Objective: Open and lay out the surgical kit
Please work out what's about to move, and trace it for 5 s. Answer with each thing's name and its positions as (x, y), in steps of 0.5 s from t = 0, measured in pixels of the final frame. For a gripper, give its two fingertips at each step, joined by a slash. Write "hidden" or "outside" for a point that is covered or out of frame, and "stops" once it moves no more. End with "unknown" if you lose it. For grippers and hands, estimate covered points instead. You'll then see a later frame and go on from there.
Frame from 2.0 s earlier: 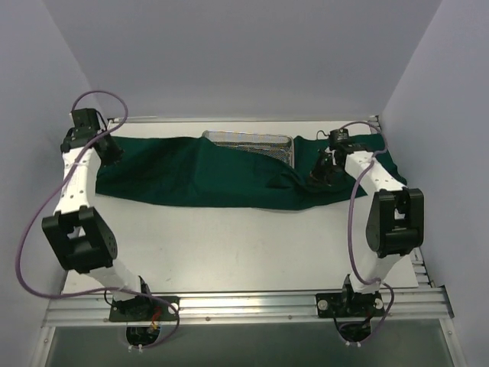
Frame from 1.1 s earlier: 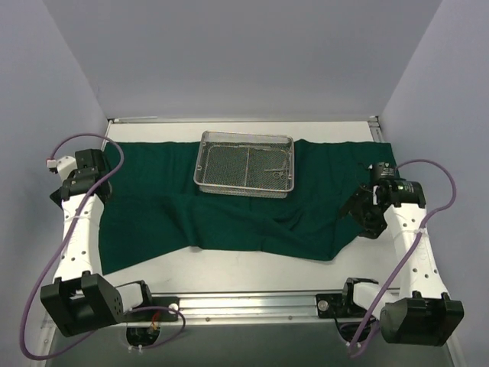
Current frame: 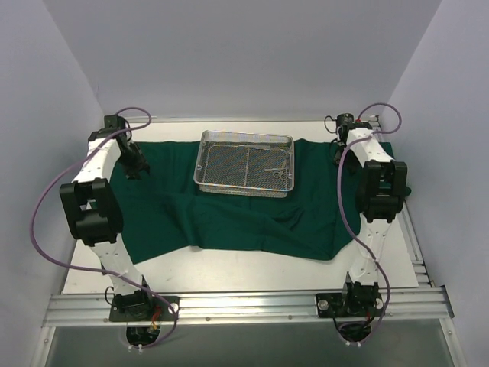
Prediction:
green surgical drape: (244, 199) (244, 199) (244, 199) (245, 199) (249, 202) (254, 204) (256, 204) (256, 200) (256, 193) stops
left gripper: (131, 178)/(148, 172) (132, 178)/(149, 172) (132, 178)/(150, 173) (129, 182)/(147, 177) (125, 189)/(144, 182) (131, 184)/(151, 178) (140, 176)/(159, 172) (140, 173)/(158, 169) (132, 174)/(151, 169) (132, 196)/(152, 189) (132, 219)/(153, 210)
right gripper: (334, 161)/(351, 170) (338, 170)/(354, 176) (342, 174)/(357, 179) (365, 182)/(374, 187) (385, 188)/(397, 199) (360, 176)/(378, 188) (327, 158)/(349, 167) (322, 152)/(343, 160) (313, 146)/(334, 153) (270, 177)/(292, 178) (226, 207)/(250, 203)

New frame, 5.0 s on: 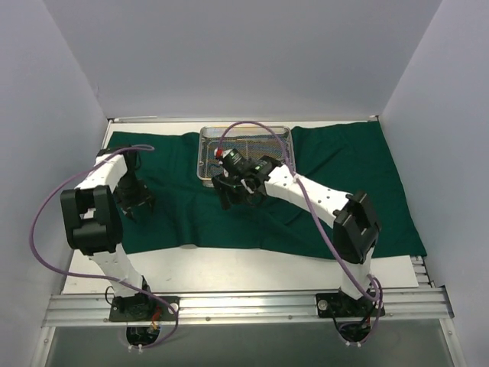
green surgical drape: (256, 192) (255, 194) (252, 200) (249, 205) (249, 206) (249, 206) stops
left gripper: (132, 220)/(153, 211) (127, 242)/(145, 228) (111, 244)/(130, 229) (110, 230)/(129, 214) (127, 211)/(148, 197) (146, 183)/(168, 172) (157, 175)/(179, 165) (154, 173)/(175, 163) (146, 171)/(167, 163) (141, 177)/(162, 167) (137, 180)/(158, 170)
right gripper: (224, 209)/(248, 205) (220, 239)/(244, 235) (216, 250)/(241, 244) (226, 244)/(251, 235) (243, 240)/(267, 232) (295, 209)/(317, 212) (341, 197)/(361, 210) (349, 201)/(370, 216) (354, 192)/(376, 208) (343, 178)/(365, 194) (340, 186)/(361, 203)

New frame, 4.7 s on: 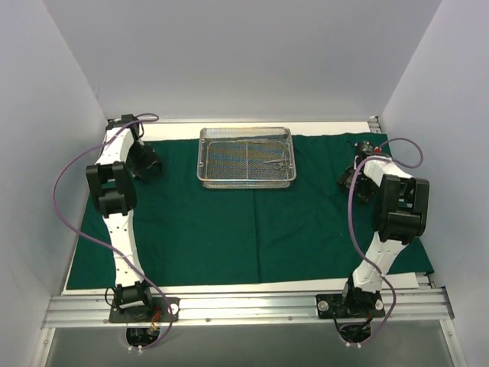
slim metal scalpel handle: (253, 140) (253, 140) (253, 140) (253, 140) (253, 140) (253, 140) (253, 140) (253, 140) (253, 140) (253, 140) (265, 143)
left gripper: (139, 180)/(160, 170) (136, 180)/(157, 171) (128, 185)/(151, 174) (125, 203)/(150, 192) (123, 222)/(146, 210) (118, 211)/(140, 200) (120, 205)/(142, 193) (118, 182)/(143, 168) (148, 170)/(172, 160) (187, 163)/(208, 160) (199, 155)/(211, 153)
right gripper: (340, 185)/(361, 201) (339, 187)/(361, 204) (318, 189)/(343, 200) (303, 199)/(330, 205) (303, 215)/(330, 221) (302, 202)/(329, 206) (299, 199)/(325, 201) (298, 162)/(325, 166) (292, 155)/(317, 158) (285, 162)/(308, 162) (295, 167)/(309, 168)

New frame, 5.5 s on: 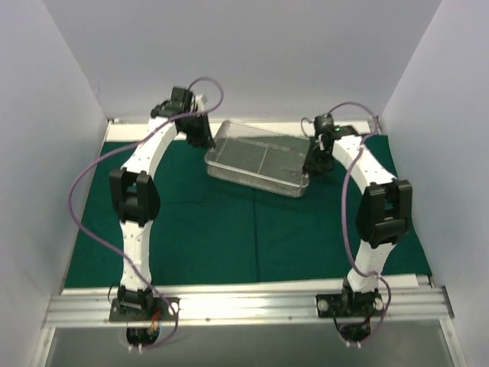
wire mesh tray: (261, 158) (307, 183) (327, 197) (331, 203) stops
small metal tweezers: (290, 171) (335, 202) (351, 219) (351, 223) (349, 225) (348, 226) (348, 226) (348, 226) (348, 226) (349, 220) (349, 197)
metal scissors: (296, 171) (342, 204) (360, 222) (360, 230) (359, 235) (359, 236) (359, 236) (359, 236) (358, 236) (358, 234) (354, 227)
slim metal scalpel handle: (277, 147) (331, 176) (354, 192) (355, 202) (355, 208) stops
left gripper: (209, 147)/(214, 146) (262, 157)/(266, 156) (285, 166)/(289, 164) (279, 173)/(293, 173) (269, 168)/(290, 167) (227, 161)/(248, 160) (199, 174)/(220, 171) (194, 180)/(215, 176) (192, 178)/(212, 172) (192, 177)/(211, 171) (192, 171)/(211, 165)
right gripper: (305, 171)/(310, 173) (346, 208)/(351, 210) (362, 227)/(366, 230) (357, 230)/(370, 238) (358, 209)/(377, 224) (347, 195)/(369, 203) (347, 205)/(362, 204) (348, 214)/(359, 213) (344, 219)/(353, 222) (345, 217)/(349, 219) (346, 193)/(350, 195)

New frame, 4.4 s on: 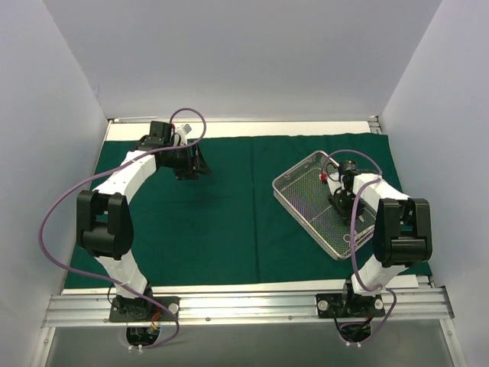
small metal tweezers: (348, 226) (349, 202) (334, 176) (278, 159) (233, 160) (229, 163) (223, 168) (212, 185) (206, 201) stops
metal scissors: (358, 236) (355, 228) (353, 223) stops
left gripper: (192, 178)/(211, 172) (192, 173)/(211, 167) (194, 167)/(213, 161) (205, 160)/(223, 155) (220, 158)/(236, 155) (228, 161)/(234, 159) (222, 166)/(226, 165) (211, 184)/(215, 184) (204, 200)/(208, 200) (202, 201)/(209, 201) (195, 200)/(211, 200)
right gripper: (345, 222)/(349, 224) (346, 198)/(350, 200) (331, 172)/(335, 173) (277, 152)/(280, 153) (234, 149)/(237, 151) (231, 150)/(234, 152) (239, 148)/(252, 153) (275, 149)/(294, 158) (311, 154)/(331, 166) (317, 158)/(337, 170) (319, 162)/(340, 173)

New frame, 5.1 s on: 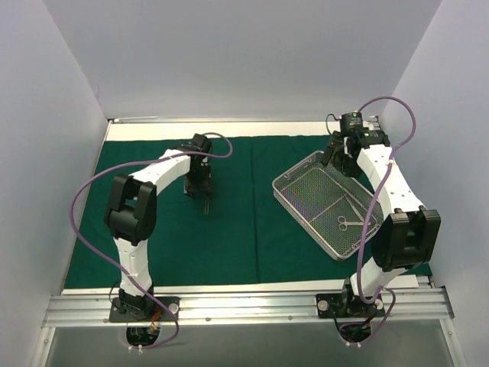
wire mesh tray: (332, 205) (332, 205) (332, 205) (332, 205) (332, 205) (332, 205) (332, 205) (332, 205) (331, 204) (330, 202) (325, 193)
metal scissors: (353, 223) (353, 223) (353, 223) (353, 223) (353, 223) (353, 223) (353, 223) (353, 223) (352, 221) (349, 215) (337, 195)
slim metal scalpel handle: (355, 209) (355, 209) (355, 209) (355, 209) (355, 209) (355, 209) hidden hidden hidden hidden (345, 199)
left gripper: (191, 196)/(209, 196) (187, 186)/(206, 185) (183, 183)/(201, 181) (180, 187)/(198, 184) (178, 188)/(195, 185) (175, 192)/(192, 189) stops
right gripper: (322, 164)/(342, 175) (338, 182)/(357, 187) (346, 201)/(365, 201) (346, 211)/(364, 208) (348, 212)/(364, 209) (345, 217)/(361, 218) (341, 225)/(355, 227) (341, 226)/(353, 228) (344, 223)/(352, 225) (346, 215)/(350, 217) (337, 196)/(340, 197)

